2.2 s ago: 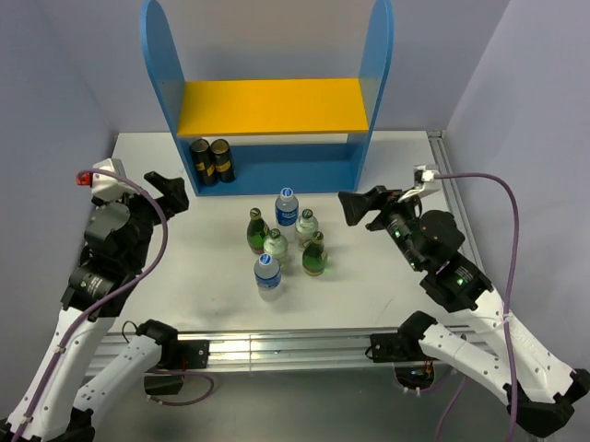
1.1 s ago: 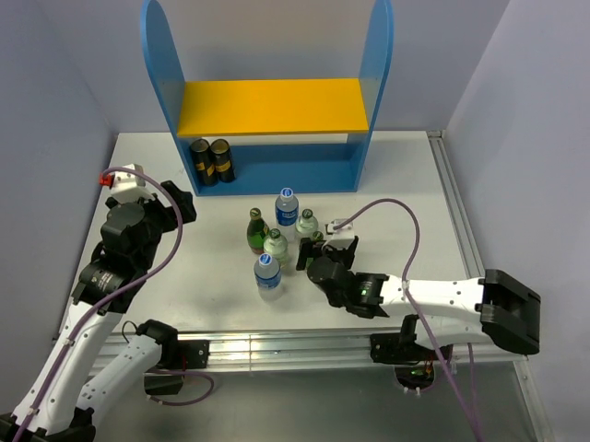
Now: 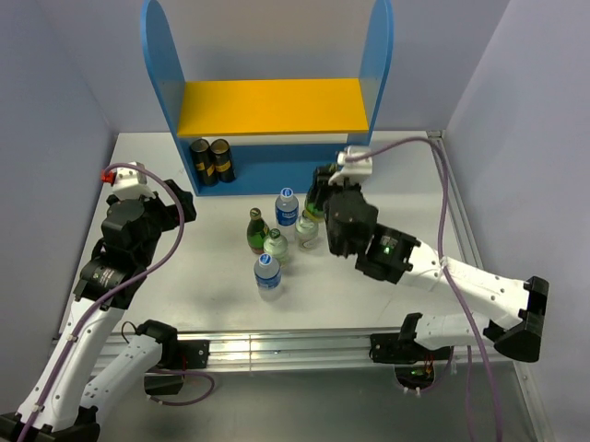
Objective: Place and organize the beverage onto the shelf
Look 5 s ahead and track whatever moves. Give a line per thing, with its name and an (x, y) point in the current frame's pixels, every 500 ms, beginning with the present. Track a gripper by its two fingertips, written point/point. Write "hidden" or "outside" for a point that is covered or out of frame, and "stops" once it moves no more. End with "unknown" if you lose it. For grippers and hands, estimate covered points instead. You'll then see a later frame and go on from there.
green bottle with yellow label: (318, 197) hidden hidden hidden hidden (343, 89) stops
green bottle with red label: (257, 232) (257, 232) (257, 232) (257, 232) (257, 232) (257, 232) (258, 231) (259, 230) (260, 228) (260, 218) (261, 169)
robot's left gripper: (154, 202)/(189, 193) (155, 204)/(190, 195) (156, 204)/(191, 195) (157, 204)/(192, 196) (156, 204)/(191, 195) (174, 199)/(205, 193) (220, 220)/(250, 218) (231, 216)/(260, 215) (242, 208)/(271, 207) (252, 202)/(262, 201) (250, 132)/(262, 132)
robot's right gripper: (316, 169)/(335, 170) (316, 83)/(334, 84) (330, 54)/(346, 56) (342, 59)/(357, 62) (333, 69)/(368, 75) (341, 106)/(381, 117) (351, 193)/(385, 201) (353, 204)/(387, 212) (355, 209)/(389, 217) stops

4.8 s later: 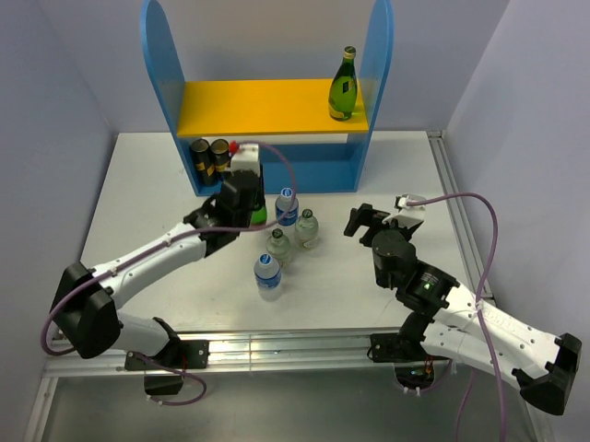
green bottle with red label: (255, 202) (273, 101) (290, 91) (305, 90) (310, 87) stops
plastic bottle with blue label: (287, 213) (287, 213) (287, 213) (287, 213) (287, 213) (288, 212) (294, 204) (311, 211) (318, 218) stops
clear glass bottle: (307, 229) (307, 229) (307, 229) (307, 229) (307, 229) (307, 229) (307, 229) (307, 229) (307, 235) (309, 247) (304, 276)
robot's left gripper: (248, 177)/(258, 178) (261, 69)/(273, 70) (285, 63)/(296, 64) (289, 49)/(314, 51) (282, 52)/(317, 54) (228, 123)/(267, 128) (256, 185)/(287, 192) (266, 177)/(297, 187) (304, 160)/(326, 177) (303, 200)/(320, 219) (311, 207)/(328, 228)
robot's right gripper: (353, 209)/(386, 217) (350, 213)/(382, 220) (345, 217)/(378, 223) (345, 216)/(377, 222) (345, 217)/(377, 224) (344, 219)/(376, 225) (341, 222)/(373, 227) stops

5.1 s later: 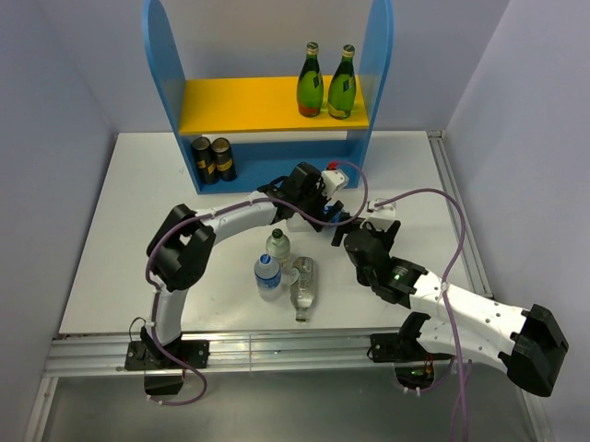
plastic bottle with blue label: (319, 218) (320, 219) (314, 223) (289, 192) (267, 106) (245, 95) (223, 85) (217, 84) (217, 88) stops
clear glass bottle: (278, 248) (278, 248) (274, 250) (261, 256) (253, 257) stops
robot's left gripper: (310, 201)/(329, 223) (313, 209)/(329, 231) (317, 216)/(328, 229) (292, 183)/(309, 197) (254, 101)/(280, 109) (205, 79)/(230, 76) (208, 84)/(231, 81) (207, 85)/(230, 83) (203, 98)/(237, 95) (193, 103)/(229, 100) (195, 112)/(232, 110)

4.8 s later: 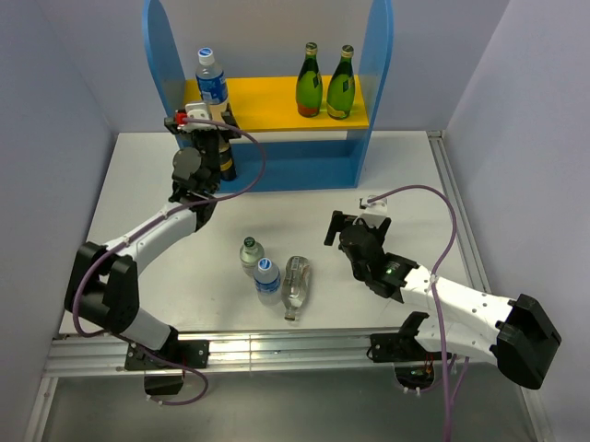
plastic bottle with blue label: (214, 90) (214, 90) (214, 90) (205, 88) (196, 87) stops
robot's left gripper: (191, 107)/(228, 104) (197, 117)/(233, 115) (201, 117)/(236, 114) (185, 110)/(219, 103) (183, 110)/(217, 104) (178, 126)/(214, 118) (224, 207)/(250, 207) (236, 273)/(267, 277) (241, 289)/(273, 295) (256, 280)/(287, 289) (268, 267)/(285, 271)

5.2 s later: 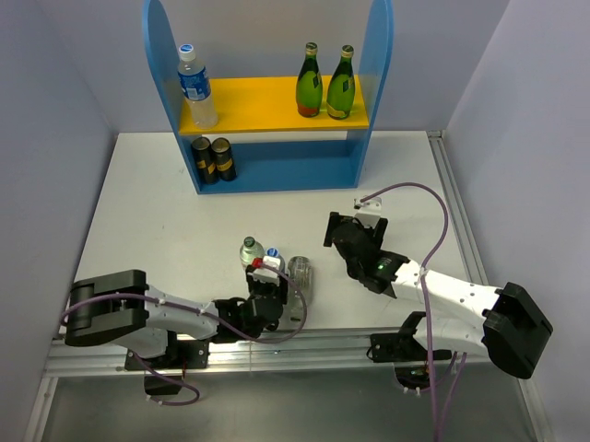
plastic bottle with blue label: (274, 273) (273, 200) (246, 77) (252, 74) (243, 83) (229, 83) stops
clear glass bottle: (299, 285) (308, 285) (303, 286) (289, 287) (278, 288) (284, 288) (291, 287) (291, 287) (286, 288) stops
robot's left gripper: (269, 269)/(288, 274) (267, 199)/(290, 201) (240, 76)/(265, 76) (243, 84)/(264, 86) (233, 85)/(254, 85) (217, 88)/(245, 87) (212, 89)/(247, 86) (221, 99)/(257, 98) (236, 184)/(275, 187) (232, 263)/(265, 267) (240, 272)/(272, 274)

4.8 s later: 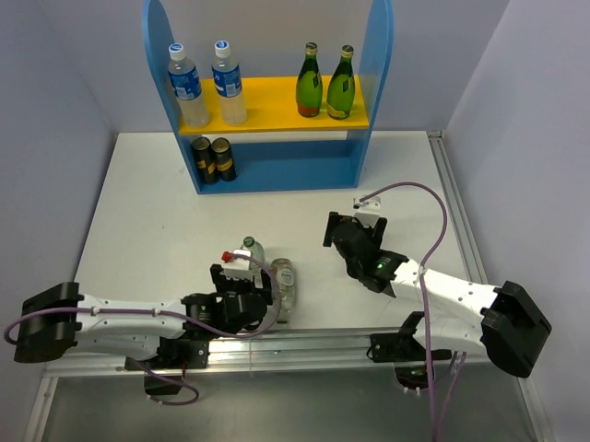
clear glass bottle: (253, 257) (253, 257) hidden hidden hidden hidden hidden (286, 166) stops
clear glass bottle: (283, 288) (289, 287) (289, 287) (292, 288) (295, 289) (295, 288) (289, 286) (282, 282) (280, 282) (285, 285) (287, 287)
robot's left gripper: (237, 273)/(270, 277) (239, 263)/(270, 262) (245, 252)/(268, 252) (252, 247)/(275, 248) (278, 214)/(301, 217) (285, 176)/(306, 178) (279, 167)/(299, 168) (271, 161)/(299, 162) (261, 152)/(293, 154) (231, 190)/(264, 190) (220, 210)/(252, 209)
robot's right gripper: (332, 227)/(364, 231) (332, 228)/(364, 231) (332, 228)/(364, 231) (332, 228)/(364, 231) (332, 228)/(364, 231) (333, 228)/(364, 231) (330, 224)/(361, 228) (330, 224)/(361, 228) (329, 223)/(360, 226) (279, 237)/(312, 221) (309, 279)/(324, 248)

